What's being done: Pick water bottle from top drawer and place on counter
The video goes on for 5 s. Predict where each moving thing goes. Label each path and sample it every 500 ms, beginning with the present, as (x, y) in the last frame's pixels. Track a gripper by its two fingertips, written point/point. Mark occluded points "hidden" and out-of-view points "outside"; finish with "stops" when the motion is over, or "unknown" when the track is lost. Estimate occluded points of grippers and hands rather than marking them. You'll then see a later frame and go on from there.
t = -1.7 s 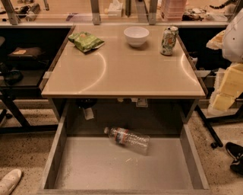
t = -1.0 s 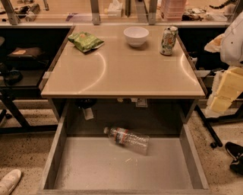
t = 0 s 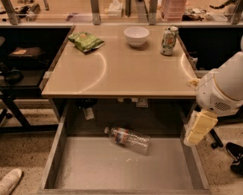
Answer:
robot gripper with yellow fingers: (189, 144)/(188, 83) (183, 146)/(182, 86) (164, 152)/(166, 94) (139, 158)/(143, 105) (126, 161)/(133, 111) (120, 162)/(129, 116) (114, 164)/(125, 120) (116, 159)/(125, 121) (116, 152)/(122, 126) (115, 147)/(120, 131) (116, 148)/(120, 131)

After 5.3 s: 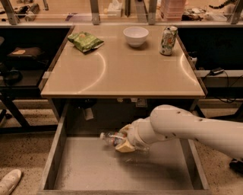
clear plastic water bottle: (127, 142) (136, 133) (150, 115) (156, 103) (154, 92) (146, 76) (137, 61) (132, 52) (127, 44) (124, 40) (124, 46)
robot gripper with yellow fingers: (117, 149)/(120, 131) (124, 139)/(126, 120) (137, 121)/(140, 100) (143, 109)/(146, 87) (141, 99)/(145, 76) (136, 83)/(138, 62) (128, 67)/(130, 50) (123, 58)/(126, 42) (118, 50)/(121, 34) (114, 46)/(119, 31) (115, 51)/(120, 36)

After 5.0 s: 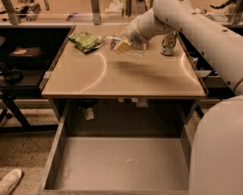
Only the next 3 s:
clear plastic water bottle: (124, 46) (124, 51) (126, 55) (126, 56) (126, 57) (126, 57) (127, 59)
robot gripper with yellow fingers: (115, 51)/(120, 36) (115, 56)/(120, 41) (117, 60)/(121, 45) (117, 61)/(121, 46) (117, 61)/(121, 46) (117, 64)/(123, 43) (118, 71)/(129, 35)

